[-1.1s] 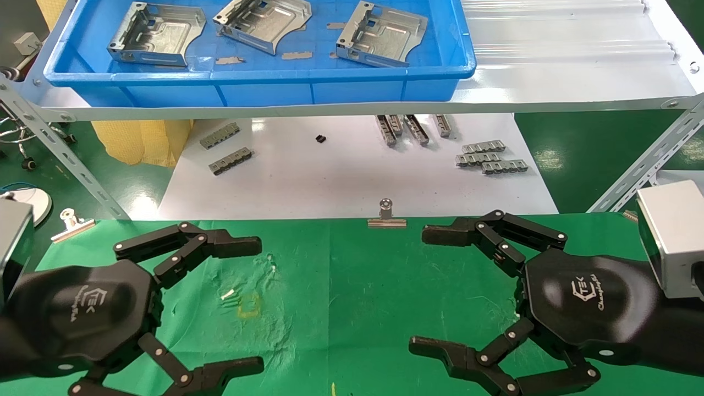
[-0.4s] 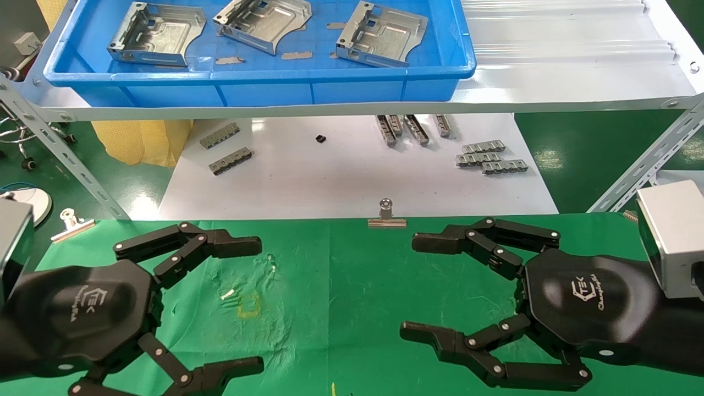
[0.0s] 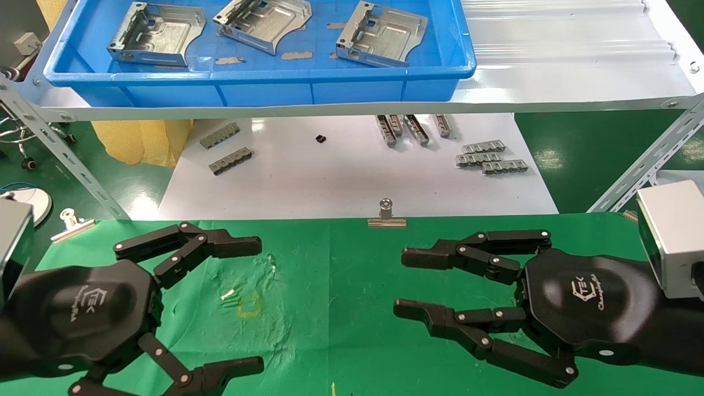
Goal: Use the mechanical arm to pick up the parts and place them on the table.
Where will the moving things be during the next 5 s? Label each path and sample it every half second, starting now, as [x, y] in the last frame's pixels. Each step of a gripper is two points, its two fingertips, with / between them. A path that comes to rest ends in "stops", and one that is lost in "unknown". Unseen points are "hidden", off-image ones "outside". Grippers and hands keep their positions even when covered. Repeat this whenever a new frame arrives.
stamped metal bracket: [264, 20] [264, 20] [264, 20] [264, 20] [264, 20] [264, 20] [267, 16] [275, 14] [281, 109] [248, 275] [246, 297]
robot's left gripper: [265, 363]/[263, 262] [277, 288]/[270, 197] [291, 17]/outside outside [271, 12]/outside [265, 15]/[242, 3] outside outside [270, 78]/[267, 69] [255, 238]/[254, 230] [255, 272]/[255, 265]
robot's right gripper: [456, 304]/[457, 254] [451, 285]/[451, 270] [451, 279]/[451, 275] [451, 279]/[451, 275] [451, 282]/[451, 272] [454, 297]/[454, 259] [463, 319]/[463, 244] [471, 330]/[470, 238] stops

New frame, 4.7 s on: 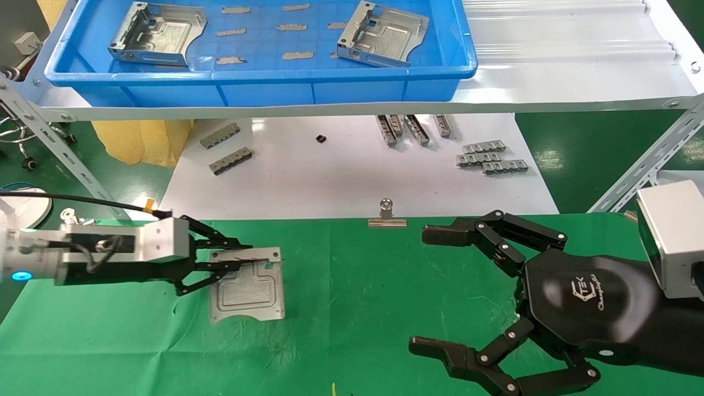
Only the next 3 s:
stamped metal bracket: [246, 285] [245, 305] [254, 296] stops
robot's left gripper: [255, 258]/[255, 250] [251, 276]/[251, 267] [255, 267]/[253, 249] [249, 244]/[236, 209] [247, 247]/[231, 201] [249, 249]/[233, 197] [252, 266]/[239, 204]

